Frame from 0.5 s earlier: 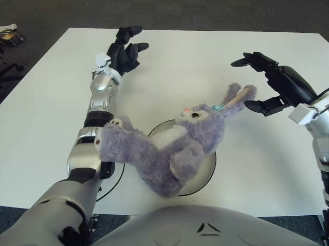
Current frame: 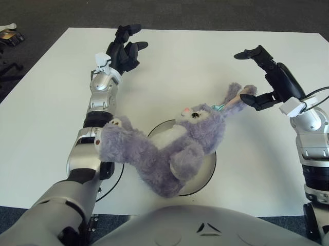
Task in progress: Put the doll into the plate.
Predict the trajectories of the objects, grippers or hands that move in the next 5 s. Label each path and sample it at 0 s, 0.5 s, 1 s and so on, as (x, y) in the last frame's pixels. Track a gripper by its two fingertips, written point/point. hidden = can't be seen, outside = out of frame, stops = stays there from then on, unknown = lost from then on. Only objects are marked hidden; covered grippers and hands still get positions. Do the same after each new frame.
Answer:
left gripper: (131, 43)/(141, 27) (130, 45)/(139, 32) (130, 48)/(136, 37) (130, 51)/(134, 42) (130, 52)/(133, 48) (131, 54)/(133, 51) (132, 56)/(133, 52) (133, 57)/(134, 53) (133, 59)/(132, 54) (133, 63)/(131, 57) (135, 68)/(134, 62)
right gripper: (240, 96)/(234, 56) (244, 85)/(240, 56) (248, 75)/(245, 56) (251, 65)/(251, 56) (257, 59)/(257, 56) (257, 61)/(256, 60) (254, 66)/(253, 65) (249, 72)/(250, 70) (245, 75)/(245, 73) (236, 79)/(235, 76) (232, 84)/(229, 80)

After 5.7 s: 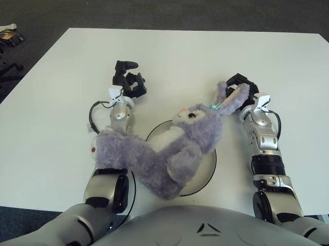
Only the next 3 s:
right gripper: (229, 89)/(226, 84) (231, 89)/(229, 85) (233, 89)/(232, 85) (234, 89)/(234, 85) (235, 90)/(235, 87) (236, 91)/(234, 89) (236, 92)/(234, 90)

